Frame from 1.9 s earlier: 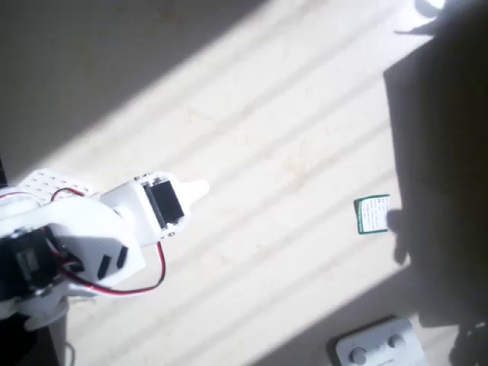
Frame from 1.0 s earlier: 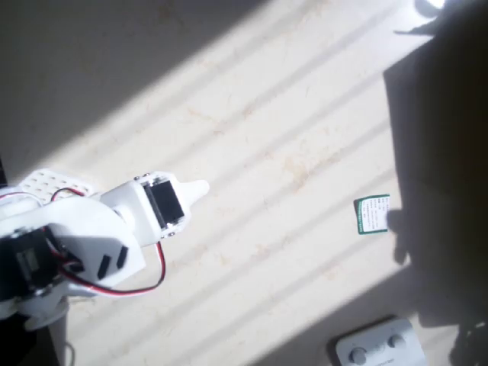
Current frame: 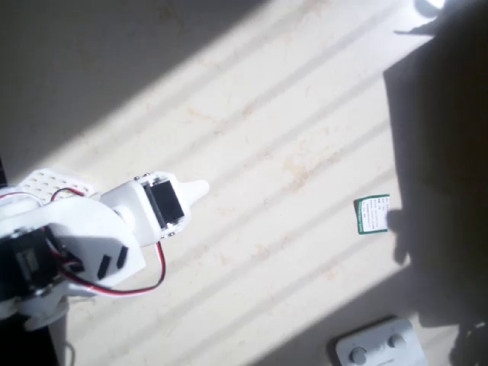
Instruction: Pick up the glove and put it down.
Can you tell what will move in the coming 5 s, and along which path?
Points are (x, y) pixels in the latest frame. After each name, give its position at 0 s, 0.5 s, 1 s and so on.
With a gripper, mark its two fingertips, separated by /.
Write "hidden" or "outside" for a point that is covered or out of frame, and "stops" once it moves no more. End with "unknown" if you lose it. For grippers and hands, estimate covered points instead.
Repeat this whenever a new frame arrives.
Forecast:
gripper: (200, 189)/(200, 188) (200, 189)/(200, 188) (207, 188)/(207, 188) (233, 189)/(233, 189) (358, 78)/(359, 78) outside outside outside outside outside outside

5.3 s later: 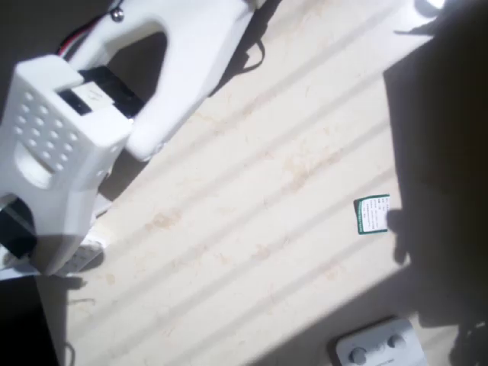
white work glove: hidden hidden (431, 205) (394, 261) (406, 256) (412, 244) (413, 240) stops
gripper: outside (445, 34)/(448, 32) (421, 253)/(424, 253) (378, 287)/(380, 287) (388, 271)/(390, 271) (390, 251)/(392, 251) (389, 250)/(400, 248) (410, 262)/(445, 258) (423, 134)/(470, 113) (412, 107)/(448, 89) (401, 108)/(433, 92)

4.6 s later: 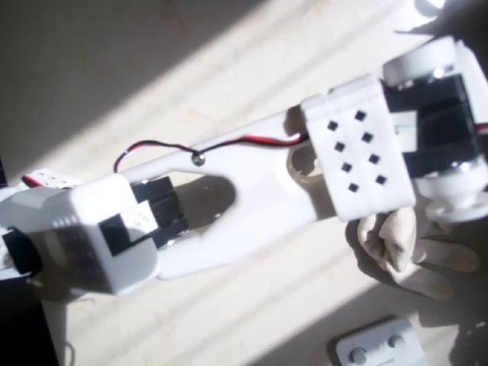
gripper: (405, 108)/(440, 91) (398, 109)/(430, 93) (397, 109)/(398, 109) (398, 109)/(398, 109) (415, 105)/(416, 105) (448, 151)/(448, 151) (276, 184)/(276, 184) (238, 188)/(239, 188) (206, 192)/(206, 192) (199, 193)/(199, 193) (199, 193)/(199, 193)

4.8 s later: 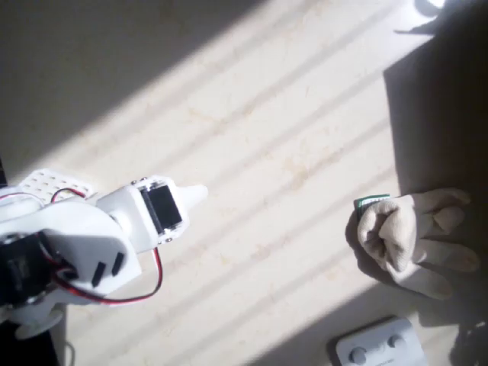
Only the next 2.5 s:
gripper: (199, 193)/(199, 193) (199, 193)/(199, 193) (219, 190)/(219, 190) (232, 187)/(233, 187) (221, 188)/(221, 188) (221, 188)/(221, 188)

